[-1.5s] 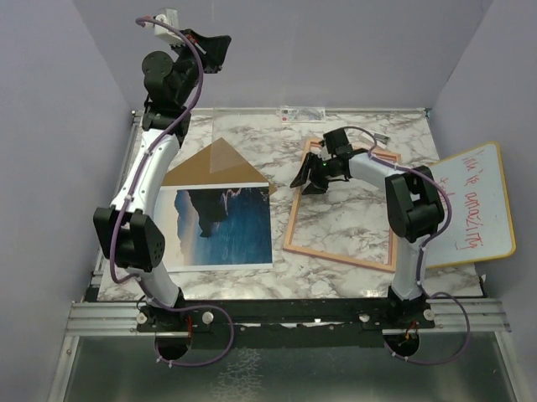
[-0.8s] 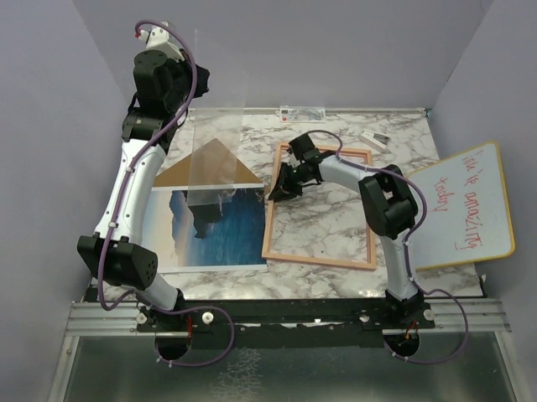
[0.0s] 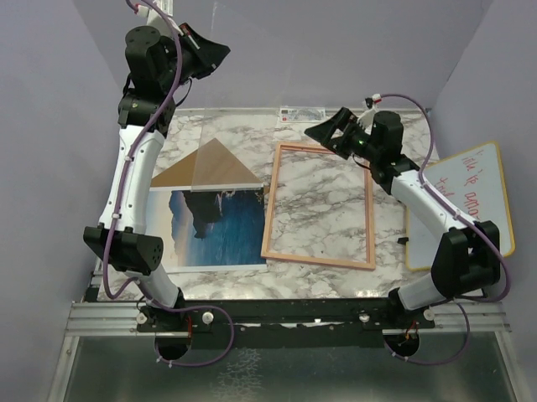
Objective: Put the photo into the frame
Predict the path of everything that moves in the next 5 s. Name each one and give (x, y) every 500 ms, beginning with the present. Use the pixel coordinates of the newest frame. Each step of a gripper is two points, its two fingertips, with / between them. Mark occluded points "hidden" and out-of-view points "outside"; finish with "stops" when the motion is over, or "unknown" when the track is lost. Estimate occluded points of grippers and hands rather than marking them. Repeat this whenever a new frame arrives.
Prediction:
clear plastic pane: (242, 102) (253, 99) (264, 95) (274, 109) (283, 133) (301, 187) (315, 203) (320, 203) stops
robot's left gripper: (227, 46)/(227, 46) (232, 9)/(232, 9) (215, 4)/(215, 4) (219, 11)/(219, 11) (221, 75)/(232, 63) (219, 123)/(236, 109) (240, 158)/(256, 148) (257, 177)/(271, 171) (263, 183)/(272, 179) stops
robot's right gripper: (306, 132)/(321, 143) (310, 104)/(318, 109) (316, 116)/(312, 112) (312, 104)/(312, 104) (320, 133)/(320, 133) (327, 168)/(327, 169) (342, 180)/(343, 180) (350, 183)/(350, 183) stops

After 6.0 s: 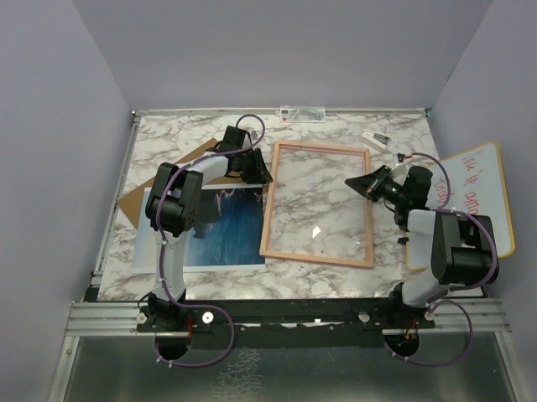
robot's right gripper: (346, 181)/(346, 182) (345, 188)/(347, 191) (345, 187)/(350, 193) (343, 188)/(350, 197) (343, 190)/(344, 193) (341, 185)/(341, 186) (340, 182)/(340, 183) (337, 181)/(337, 182) (335, 182)/(335, 184) (334, 189)/(334, 191) (335, 192)/(336, 194)

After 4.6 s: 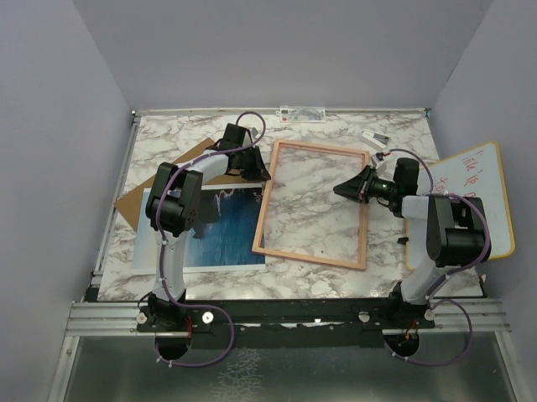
robot's right gripper: (334, 189)/(334, 191) (335, 192)/(336, 195) (336, 190)/(339, 195) (336, 189)/(341, 197) (334, 184)/(344, 198) (334, 186)/(348, 202) (341, 188)/(360, 204) (350, 194)/(366, 206) (349, 199)/(364, 209) (347, 197)/(360, 206) (341, 192)/(352, 200)

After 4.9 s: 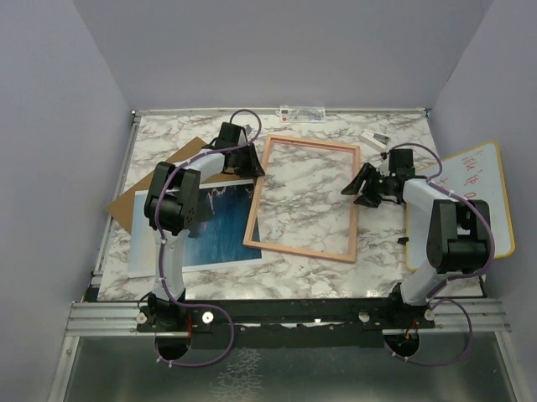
wooden picture frame: (307, 196) (308, 196) (308, 196) (308, 196) (308, 196) (310, 194) (310, 194) (310, 194) (307, 192) (302, 189) (298, 188)
clear plastic pane: (307, 196) (308, 196) (308, 196) (308, 196) (308, 196) (310, 194) (310, 194) (310, 194) (307, 192) (302, 189) (298, 188)
robot's left gripper: (261, 176)/(265, 175) (262, 176)/(265, 175) (261, 176)/(268, 174) (260, 177)/(271, 174) (262, 175)/(272, 172) (262, 174)/(272, 172) (262, 171)/(273, 168) (262, 164)/(273, 162) (263, 163)/(267, 162) (258, 160)/(261, 159) (257, 160)/(260, 159)
robot's right gripper: (341, 192)/(352, 201) (333, 188)/(341, 194) (349, 168)/(360, 177) (349, 161)/(359, 168) (346, 157)/(356, 163) (328, 158)/(335, 164) (354, 153)/(364, 161) (352, 161)/(365, 170) (345, 156)/(357, 165) (343, 152)/(351, 162) (346, 147)/(352, 156)

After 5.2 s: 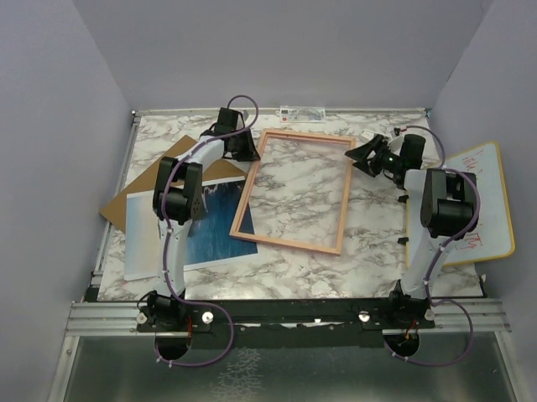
wooden picture frame: (297, 188) (295, 202) (305, 220) stops
clear plastic pane: (297, 188) (295, 202) (305, 220) stops
blue seascape photo: (189, 227) (189, 227) (185, 240) stops
robot's left gripper: (257, 160)/(260, 159) (253, 171)/(256, 170) (254, 190)/(259, 189) (253, 170)/(266, 167) (255, 179)/(266, 177) stops
robot's right gripper: (345, 154)/(351, 164) (341, 170)/(348, 180) (344, 175)/(357, 188) (350, 164)/(361, 172) (345, 168)/(352, 173) (333, 170)/(338, 175) (337, 163)/(344, 170) (352, 186)/(363, 194) (355, 217)/(366, 223) (358, 235)/(364, 238) (358, 218)/(368, 222)

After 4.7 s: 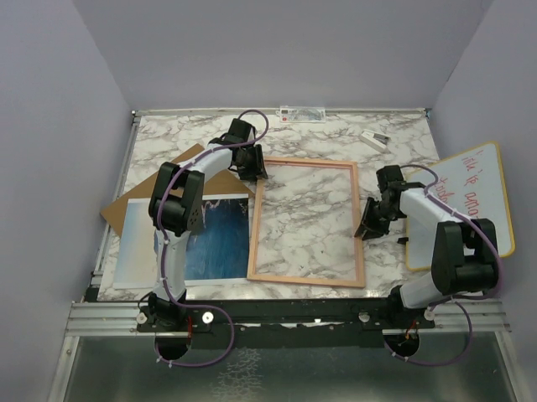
wooden picture frame: (306, 220) (306, 220) (306, 220) (306, 220) (306, 220) (304, 216) (301, 207) (302, 206) (304, 207) stops
clear plastic pane: (306, 220) (306, 220) (306, 220) (306, 220) (306, 220) (304, 216) (301, 207) (302, 206) (304, 207) stops
robot's left gripper: (258, 179)/(267, 177) (256, 177)/(266, 175) (255, 179)/(266, 177) (254, 179)/(265, 177) (259, 178)/(261, 177) (258, 168)/(261, 168) (259, 154)/(262, 154) (261, 152)/(264, 152) (269, 161)/(272, 160) (270, 169)/(272, 168) (267, 173)/(278, 169)
robot's right gripper: (358, 235)/(363, 238) (359, 186)/(370, 189) (351, 165)/(362, 167) (353, 168)/(361, 170) (351, 169)/(359, 171) (356, 168)/(366, 174) (348, 165)/(364, 176) (341, 171)/(347, 177) (343, 169)/(346, 174) (343, 166)/(341, 175) (342, 169)/(340, 174)

